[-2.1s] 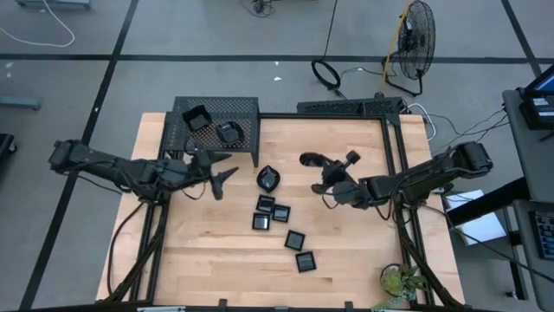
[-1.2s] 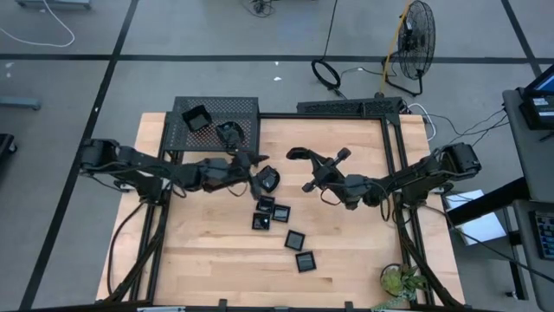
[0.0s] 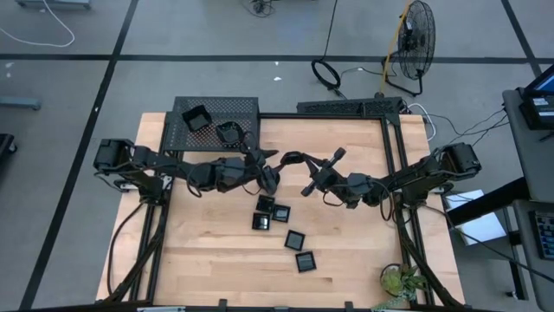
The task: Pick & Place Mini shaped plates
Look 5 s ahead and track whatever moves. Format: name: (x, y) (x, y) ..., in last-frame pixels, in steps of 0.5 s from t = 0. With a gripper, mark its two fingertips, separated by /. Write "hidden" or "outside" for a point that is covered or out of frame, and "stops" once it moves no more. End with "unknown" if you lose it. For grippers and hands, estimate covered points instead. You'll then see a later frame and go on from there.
black leaf-shaped dish: (293, 158) (292, 157) (284, 155) (253, 136) (229, 130) stops
robot's left gripper: (279, 151)/(287, 162) (279, 153)/(282, 157) (279, 154)/(279, 154) (241, 132)/(241, 132) (216, 126)/(216, 126) (219, 130)/(219, 130) (217, 130)/(220, 130) (225, 133)/(229, 135) (245, 171)/(246, 177) (249, 172)/(251, 178) (249, 174)/(250, 179)
robot's right gripper: (303, 154)/(303, 154) (303, 154)/(303, 154) (298, 167)/(305, 158) (302, 168)/(312, 156) (302, 168)/(312, 157) (302, 168)/(312, 157) (302, 168)/(312, 157) (302, 168)/(312, 157) (291, 170)/(299, 160) (275, 181)/(283, 171) (273, 182)/(279, 173)

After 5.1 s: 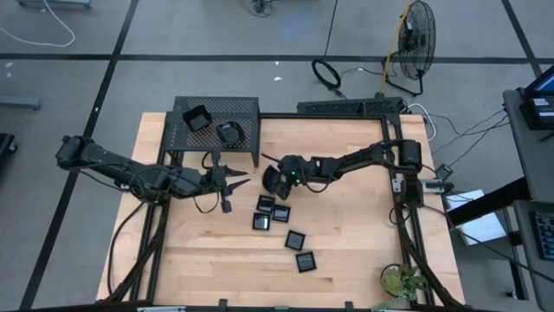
black leaf-shaped dish: (272, 179) (272, 179) (273, 178) (275, 173) (279, 162) (282, 152) (281, 150) (280, 151) (261, 143) (242, 136) (227, 130)
robot's left gripper: (249, 174)/(250, 179) (249, 174)/(250, 179) (249, 174)/(250, 180) (247, 164)/(251, 173) (260, 152)/(269, 166) (266, 147)/(273, 159) (267, 147)/(273, 157) (269, 150)/(270, 152) (267, 146)/(267, 147) (235, 133)/(235, 133) (216, 129)/(216, 129)
robot's right gripper: (273, 182)/(279, 174) (273, 180)/(276, 175) (275, 177)/(275, 177) (283, 153)/(283, 153) (295, 138)/(295, 138) (294, 147)/(294, 147) (292, 149)/(292, 149) (292, 149)/(292, 149) (287, 158)/(291, 152) (287, 162)/(297, 150) (287, 162)/(297, 150)

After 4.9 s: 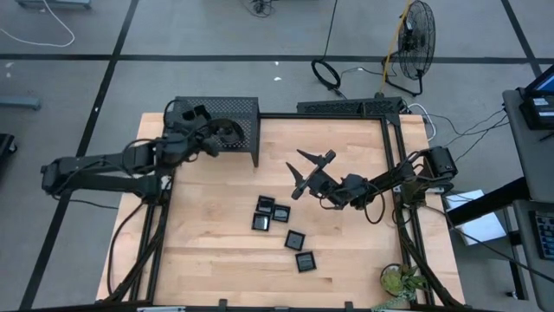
black leaf-shaped dish: (229, 133) (229, 133) (229, 133) (229, 133) (229, 132) (230, 129) (230, 121) stops
black leaf-shaped dish: (227, 130) (228, 131) (229, 131) (229, 132) (229, 131) (230, 128) (230, 120) stops
black leaf-shaped dish: (229, 133) (229, 133) (229, 133) (229, 133) (229, 133) (230, 130) (230, 122) stops
robot's left gripper: (214, 128)/(214, 128) (220, 130)/(221, 130) (218, 128)/(223, 131) (218, 122)/(228, 130) (229, 148)/(234, 155) (231, 142)/(232, 143) (235, 132)/(237, 133) (241, 140)/(242, 141) (233, 151)/(233, 152) (226, 143)/(227, 145) (223, 144)/(229, 152)
robot's right gripper: (287, 162)/(297, 150) (287, 162)/(297, 151) (287, 162)/(296, 151) (288, 161)/(297, 150) (287, 162)/(296, 151) (287, 162)/(296, 151) (287, 162)/(296, 152) (286, 170)/(294, 159) (309, 234)/(307, 221) (311, 257)/(308, 245) (310, 258)/(308, 247)

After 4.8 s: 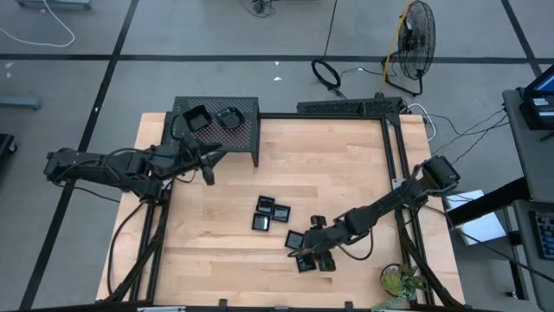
small black square plate: (306, 262) (308, 262) (308, 262) (302, 212) (299, 194) (296, 176) (294, 178) (292, 176) (255, 153) (238, 142) (236, 141)
robot's left gripper: (224, 144)/(228, 150) (226, 146)/(231, 154) (231, 148)/(237, 157) (249, 165)/(253, 175) (272, 171)/(276, 182) (288, 167)/(293, 179) (288, 164)/(293, 174) (289, 168)/(289, 169) (248, 145)/(248, 145) (230, 140)/(230, 140) (229, 137)/(229, 138)
robot's right gripper: (309, 258)/(308, 246) (310, 255)/(309, 249) (311, 255)/(311, 255) (309, 211)/(309, 211) (311, 172)/(311, 172) (307, 175)/(307, 175) (304, 177)/(304, 177) (301, 185)/(304, 180) (303, 190)/(310, 178) stops

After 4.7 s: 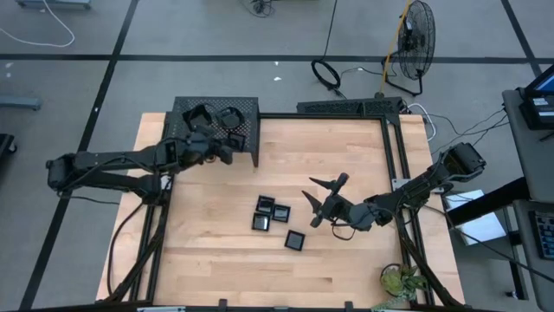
small black square plate: (294, 240) (294, 240) (294, 240) (294, 240) (294, 239) (294, 236) (295, 236) (295, 236) (293, 224) (291, 203) (288, 182)
robot's left gripper: (230, 139)/(230, 139) (227, 137)/(230, 138) (225, 134)/(231, 138) (235, 148)/(239, 155) (238, 154)/(243, 161) (241, 156)/(246, 163) (241, 156)/(246, 163) (241, 156)/(246, 163) (241, 156)/(246, 163) (257, 168)/(260, 176) (274, 168)/(278, 176)
robot's right gripper: (303, 190)/(310, 179) (303, 190)/(310, 179) (302, 192)/(308, 181) (299, 238)/(300, 227) (295, 239)/(296, 228) (292, 239)/(292, 228) (292, 234)/(292, 225) (293, 230)/(293, 230) (296, 223)/(296, 223) (304, 168)/(304, 168) (295, 172)/(295, 172)

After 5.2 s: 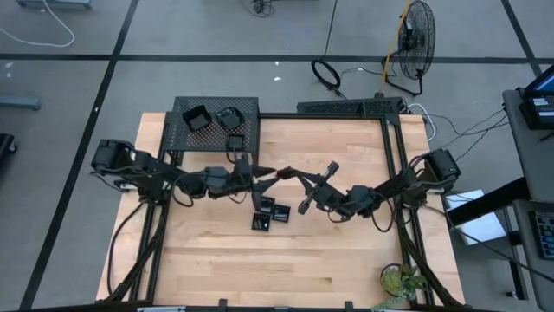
small black square plate: (287, 173) (287, 172) (285, 172) (275, 166) (258, 154) (242, 142) (234, 138) (232, 138) (231, 139) (238, 138) (240, 138)
robot's left gripper: (276, 170)/(279, 178) (279, 171)/(282, 180) (280, 173)/(281, 175) (264, 161)/(264, 161) (231, 140)/(231, 140) (230, 138)/(230, 138) (225, 136)/(225, 136) (225, 134)/(225, 134) (224, 133)/(224, 133) (219, 130)/(221, 131) (239, 150)/(240, 153)
robot's right gripper: (295, 171)/(295, 171) (295, 172)/(295, 172) (294, 173)/(294, 173) (296, 187)/(301, 180) stops

